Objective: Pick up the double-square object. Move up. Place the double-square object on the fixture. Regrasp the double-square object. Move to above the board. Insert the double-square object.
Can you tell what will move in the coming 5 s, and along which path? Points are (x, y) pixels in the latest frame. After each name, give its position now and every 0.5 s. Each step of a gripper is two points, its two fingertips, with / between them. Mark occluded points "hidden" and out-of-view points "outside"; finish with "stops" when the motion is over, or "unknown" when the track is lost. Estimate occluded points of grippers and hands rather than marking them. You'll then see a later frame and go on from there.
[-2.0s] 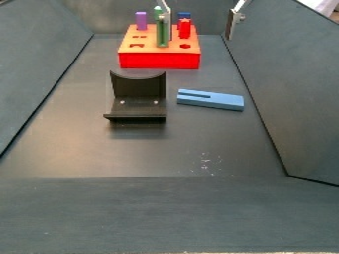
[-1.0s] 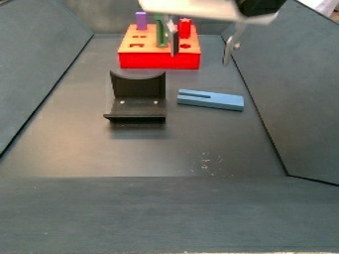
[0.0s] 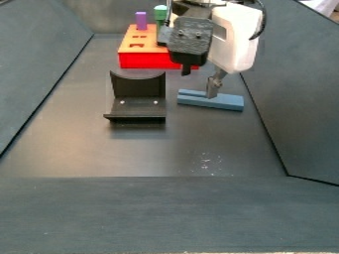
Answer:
light blue double-square object: (210, 100) (210, 100) (210, 100) (210, 100) (210, 100) (210, 101) (210, 101) (215, 103) (216, 94) (219, 77) (223, 55)
gripper: (186, 75)/(209, 95) (187, 71)/(202, 90) (192, 83)/(195, 102) (185, 85)/(181, 104) (186, 88)/(183, 108) (191, 90)/(186, 109) (190, 94)/(188, 103) (193, 97)/(191, 106) (193, 89)/(192, 98) (195, 72)/(194, 81) (198, 46)/(197, 54)

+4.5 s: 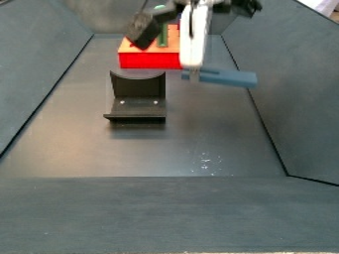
light blue double-square object: (219, 77) (223, 55) (227, 32) (210, 31) (184, 33) (154, 33) (137, 26) (135, 19) (135, 16) (139, 34) (138, 62)
gripper: (195, 72)/(194, 81) (198, 46)/(197, 54) (202, 23)/(200, 30) (180, 30)/(184, 37) (154, 35)/(163, 42) (131, 38)/(145, 44) (120, 34)/(140, 40) (123, 31)/(145, 34) (124, 32)/(146, 32) (129, 51)/(149, 51) (130, 79)/(149, 79)

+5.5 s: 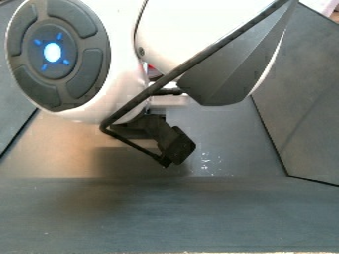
gripper: (129, 103)/(146, 102) (116, 96)/(154, 96) (110, 71)/(153, 72) (105, 40)/(149, 39) outside outside outside outside outside outside (113, 12)/(157, 8)

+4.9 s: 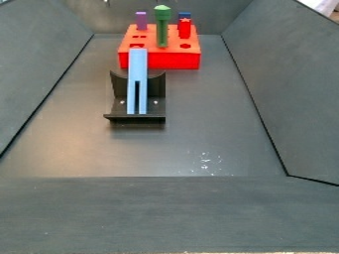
light blue double-square object: (137, 81) (137, 81) (137, 81) (135, 67) (133, 44) (132, 17) (131, 3) hidden hidden hidden hidden
gripper: (112, 4)/(157, 0) (116, 40)/(156, 37) (119, 66)/(156, 64) (128, 64)/(145, 63) (126, 35)/(144, 34) (124, 2)/outside outside outside outside outside outside

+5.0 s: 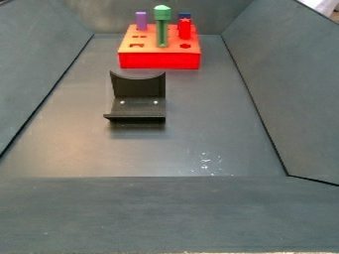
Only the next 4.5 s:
light blue double-square object: hidden hidden hidden hidden (145, 0) (141, 1) (134, 2) (133, 5) (134, 8) (135, 10)
gripper: outside outside outside outside outside outside outside outside outside (130, 1)/(143, 0)

